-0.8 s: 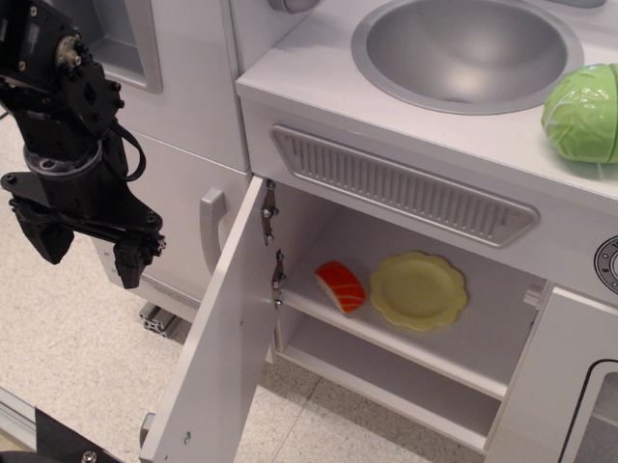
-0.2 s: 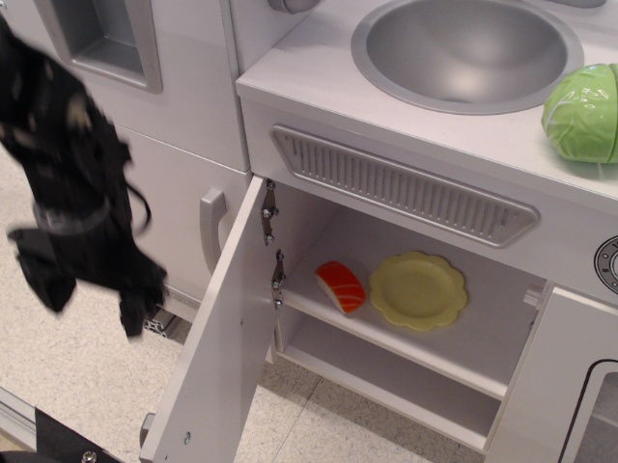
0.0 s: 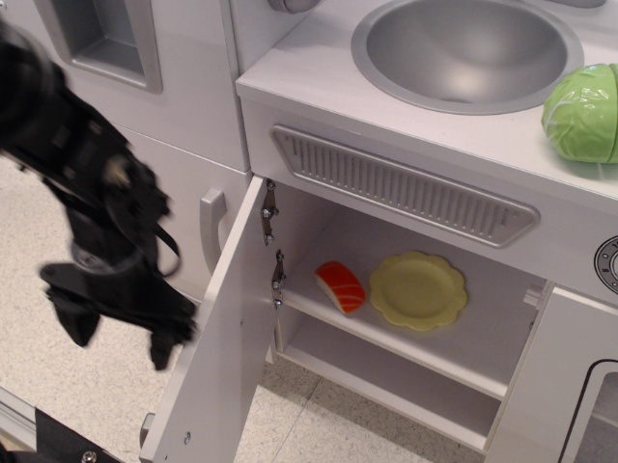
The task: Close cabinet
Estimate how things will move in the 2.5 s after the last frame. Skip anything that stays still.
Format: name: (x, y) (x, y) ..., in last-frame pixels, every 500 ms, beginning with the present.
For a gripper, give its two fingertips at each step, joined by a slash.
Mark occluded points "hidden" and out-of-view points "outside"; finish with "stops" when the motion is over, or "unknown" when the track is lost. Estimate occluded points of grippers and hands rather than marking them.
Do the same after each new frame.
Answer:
white cabinet door: (220, 357) (288, 354) (337, 346) (356, 329) (375, 311) (390, 297)
black robot gripper: (82, 345)/(160, 368) (183, 377)/(262, 402) (257, 389)/(336, 411) (290, 369)/(366, 385) (324, 350)/(397, 359) (351, 335)/(421, 339)

